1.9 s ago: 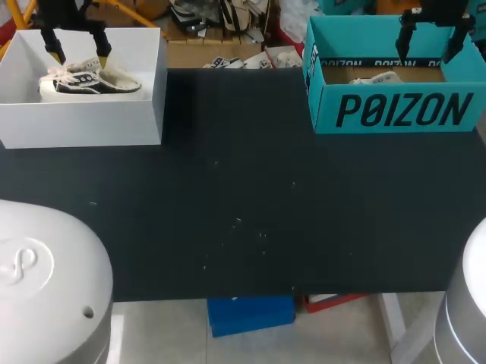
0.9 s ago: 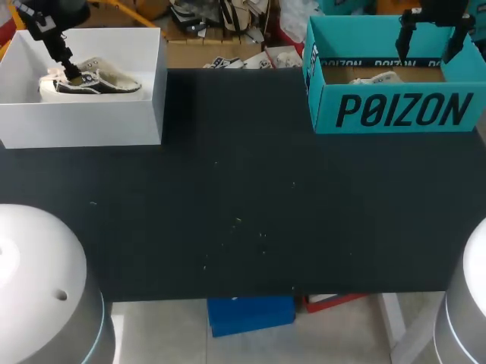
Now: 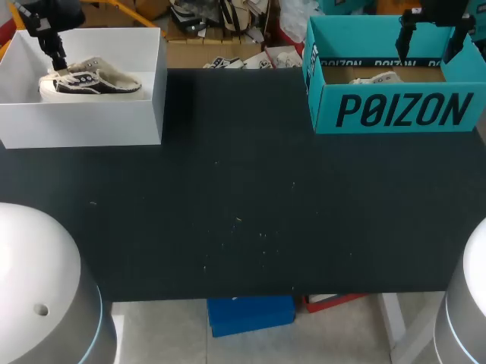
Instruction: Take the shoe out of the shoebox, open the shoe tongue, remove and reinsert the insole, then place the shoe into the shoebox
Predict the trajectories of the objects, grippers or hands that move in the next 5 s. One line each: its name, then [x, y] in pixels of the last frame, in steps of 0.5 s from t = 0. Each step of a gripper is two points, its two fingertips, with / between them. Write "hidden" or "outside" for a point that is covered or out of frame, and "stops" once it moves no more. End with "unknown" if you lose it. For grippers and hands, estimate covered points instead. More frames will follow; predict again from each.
black and white canvas shoe: [92, 83] [92, 83] [92, 83] [92, 83] [92, 83] [93, 83] [90, 75] [85, 57] [92, 49] [133, 72] [176, 113]
robot's left gripper: [63, 57]/[66, 73] [78, 62]/[77, 77] [87, 74]/[85, 84] [91, 87]/[89, 96] [94, 94]/[92, 101] [95, 99]/[95, 100] [94, 85]/[93, 86] [88, 62]/[88, 63] [92, 52]/[92, 53] [136, 75]/[136, 76] [192, 130]/[192, 131]

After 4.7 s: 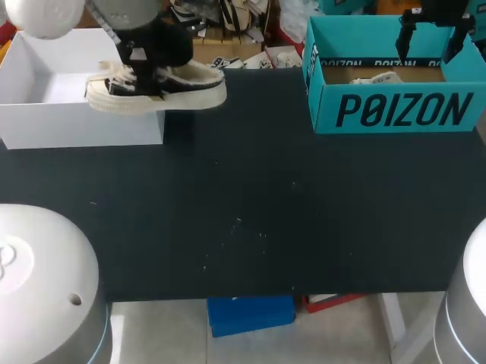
black and white canvas shoe: [156, 87] [189, 129] [214, 163] [223, 181] [225, 189] stops
robot's left gripper: [162, 97]/[162, 99] [200, 146]/[200, 147] [222, 176]/[222, 177] [230, 192]/[230, 193] [233, 195]/[233, 207] [233, 171]/[235, 203] [201, 141]/[205, 170] [173, 139]/[174, 170] [168, 136]/[168, 168] [151, 148]/[149, 181] [153, 151]/[148, 185]

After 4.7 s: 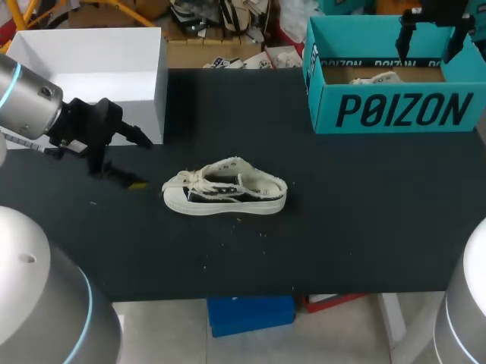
robot's right gripper: [403, 62]/[442, 62] [403, 62]/[442, 62] [375, 34]/[409, 22] [362, 51]/[382, 29] [348, 62]/[354, 39] [321, 71]/[325, 44] [310, 108]/[310, 79] [308, 122]/[307, 92] [302, 135]/[300, 105] [283, 166]/[282, 134] [283, 177]/[280, 144]

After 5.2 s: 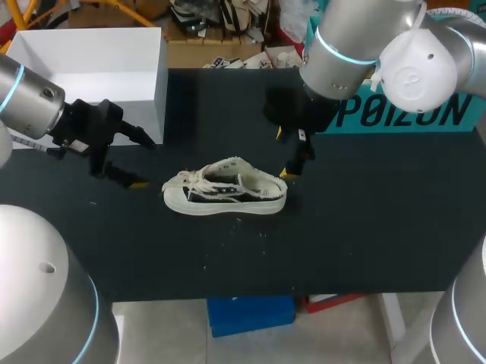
robot's left gripper: [153, 150]/[148, 183] [153, 150]/[148, 183] [153, 150]/[148, 183] [153, 150]/[148, 183] [153, 150]/[148, 183] [153, 150]/[148, 183] [153, 150]/[148, 183] [153, 150]/[148, 183] [153, 150]/[148, 183] [153, 150]/[148, 183] [158, 152]/[158, 185]
robot's right gripper: [283, 177]/[280, 144] [283, 176]/[280, 144] [283, 195]/[281, 161] [286, 197]/[284, 165] [281, 202]/[279, 172] [276, 206]/[274, 176] [268, 209]/[266, 180] [266, 213]/[264, 184] stops

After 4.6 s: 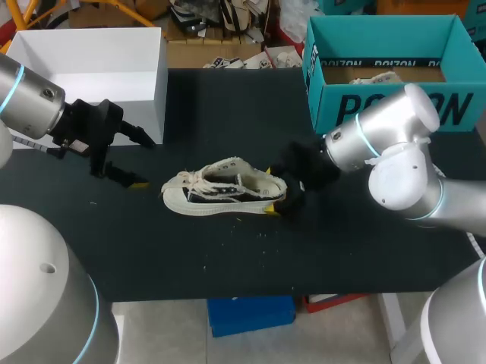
robot's left gripper: [153, 150]/[148, 183] [160, 153]/[164, 186] [159, 158]/[169, 189] [162, 171]/[187, 189] [169, 171]/[203, 179] [195, 161]/[234, 165] [209, 161]/[247, 171] [210, 173]/[245, 186] [213, 180]/[235, 189] [226, 181]/[227, 182] [227, 169]/[228, 169]

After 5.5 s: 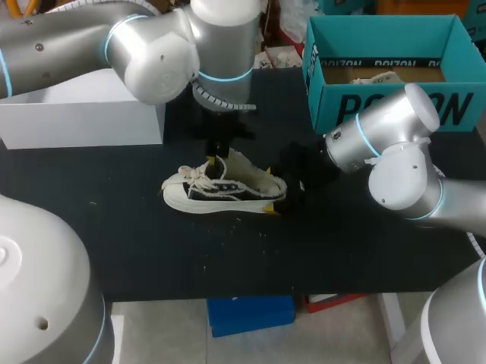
robot's left gripper: [218, 161]/[219, 161] [201, 164]/[202, 164] [191, 171]/[192, 171] [186, 174]/[191, 173] [192, 160]/[213, 164] [223, 160]/[223, 160] [229, 163]/[229, 163] [229, 160]/[229, 160] [228, 172]/[228, 172] [238, 176]/[238, 176] [237, 164]/[237, 164]

